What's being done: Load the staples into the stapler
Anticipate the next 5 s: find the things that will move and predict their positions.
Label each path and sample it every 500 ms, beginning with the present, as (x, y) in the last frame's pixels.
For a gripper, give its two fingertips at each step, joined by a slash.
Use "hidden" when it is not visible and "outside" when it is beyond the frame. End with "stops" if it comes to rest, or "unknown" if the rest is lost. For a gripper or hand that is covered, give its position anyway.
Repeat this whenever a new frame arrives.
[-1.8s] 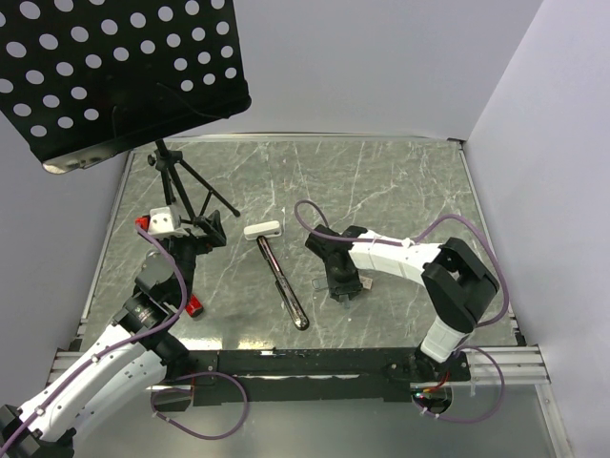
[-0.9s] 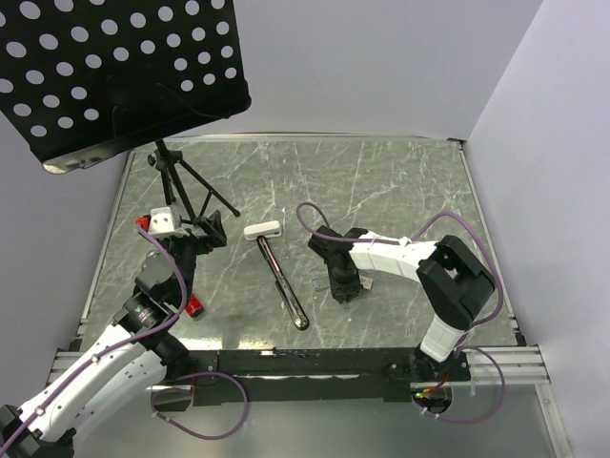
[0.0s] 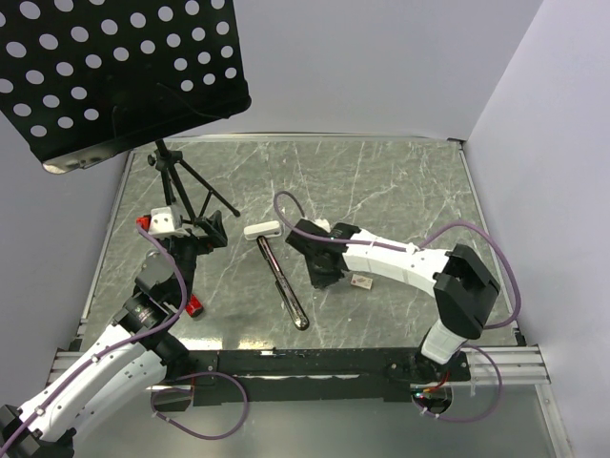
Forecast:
robot's right gripper: (321, 285)/(323, 285) (289, 285)/(291, 284) (288, 292)/(290, 291) (288, 293)/(290, 292) (290, 295)/(292, 294) (290, 296)/(292, 295) (290, 299)/(292, 298) (289, 299)/(293, 297) (290, 295)/(297, 293) (290, 290)/(303, 285) (288, 288)/(302, 284)

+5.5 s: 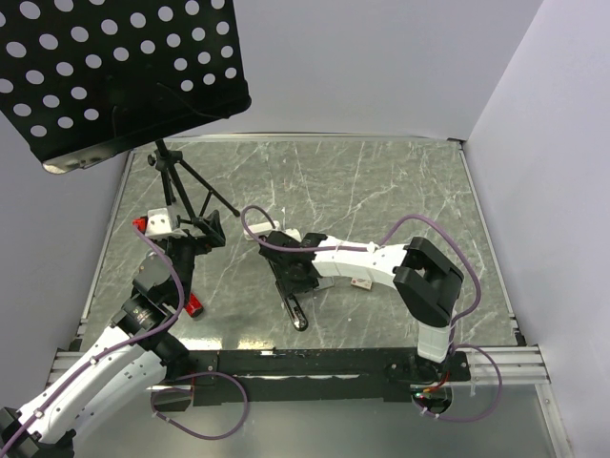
black stapler: (282, 283) (282, 283) (282, 283) (282, 283) (286, 285) (291, 296) (292, 302) (289, 301) stops
robot's left gripper: (180, 215)/(216, 210) (180, 215)/(217, 210) (181, 215)/(217, 210) (187, 221)/(221, 215) (200, 238)/(231, 230) (223, 271)/(247, 257) (218, 271)/(240, 254) (222, 273)/(243, 256) (224, 274)/(244, 256) (222, 274)/(242, 256) (228, 274)/(247, 256)
robot's right gripper: (290, 295)/(304, 290) (294, 306)/(308, 300) (299, 314)/(313, 307) (281, 298)/(299, 289) (293, 308)/(301, 303) (314, 319)/(317, 316) (297, 319)/(308, 303) (279, 305)/(287, 293) (279, 300)/(288, 288) (282, 301)/(291, 289) (282, 297)/(286, 292)

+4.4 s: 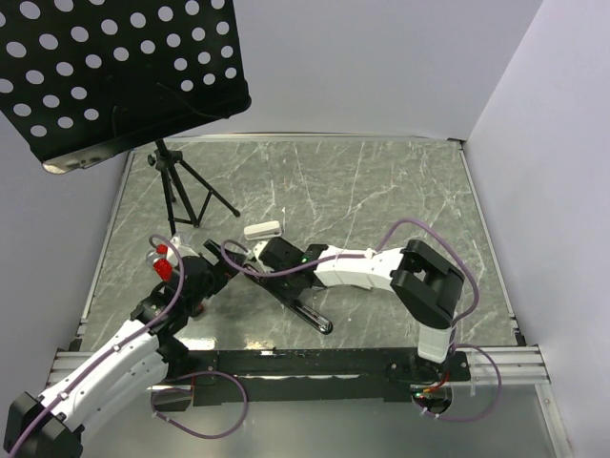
black stapler: (287, 300) (289, 298) (290, 297) (288, 296) (286, 295) (285, 294) (284, 293) (278, 291) (270, 289) stops
robot's left gripper: (222, 274)/(242, 256) (227, 274)/(247, 255) (235, 273)/(253, 255) (241, 276)/(256, 260) (245, 271)/(258, 258) (248, 272)/(258, 259) (250, 263)/(255, 257) (240, 258)/(247, 254) (227, 258)/(236, 254) stops
robot's right gripper: (282, 300)/(291, 288) (282, 297)/(285, 292) (284, 297)/(288, 291) (282, 294)/(286, 288) (281, 294)/(285, 288) (280, 292)/(284, 286) (281, 293)/(285, 286) (274, 292)/(279, 284) (296, 300)/(308, 286) (300, 307)/(309, 295) (296, 306)/(300, 302)

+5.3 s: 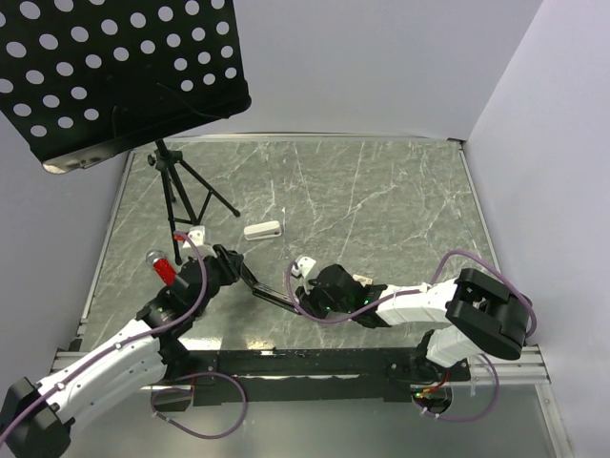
robot's left gripper: (232, 257)/(242, 256) (253, 261)/(264, 263) (263, 269)/(281, 273) (270, 276)/(293, 284) (269, 280)/(296, 288) (234, 258)/(261, 255) (193, 234)/(225, 227) (164, 233)/(198, 223) stops
robot's right gripper: (297, 307)/(300, 303) (298, 308)/(301, 304) (296, 307)/(299, 303) (294, 305)/(296, 302) (293, 305)/(295, 301) (293, 311)/(304, 297) (289, 298)/(305, 278) (282, 302)/(293, 285) (284, 301)/(289, 293) (283, 304)/(288, 296) (279, 304)/(292, 286)

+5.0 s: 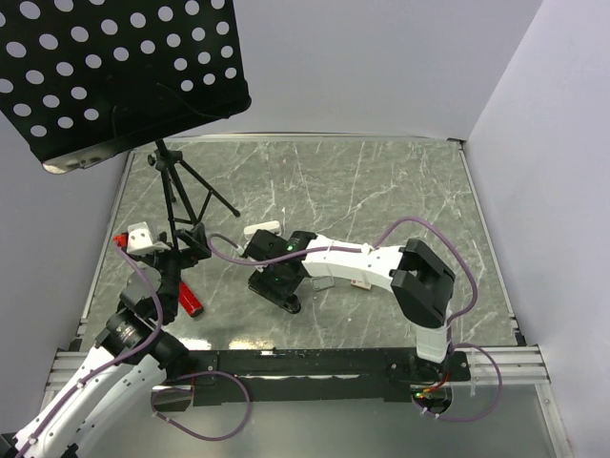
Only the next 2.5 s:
black stapler: (274, 294) (277, 287) (282, 263) stops
robot's left gripper: (165, 232)/(200, 223) (165, 232)/(200, 223) (161, 236)/(194, 224) (118, 234)/(151, 217) (127, 237)/(161, 220) (134, 236)/(169, 220)
robot's right gripper: (279, 303)/(292, 285) (285, 294)/(292, 287) (282, 260)/(306, 250) (407, 209)/(440, 222) (434, 239)/(465, 253) (434, 241)/(467, 254)

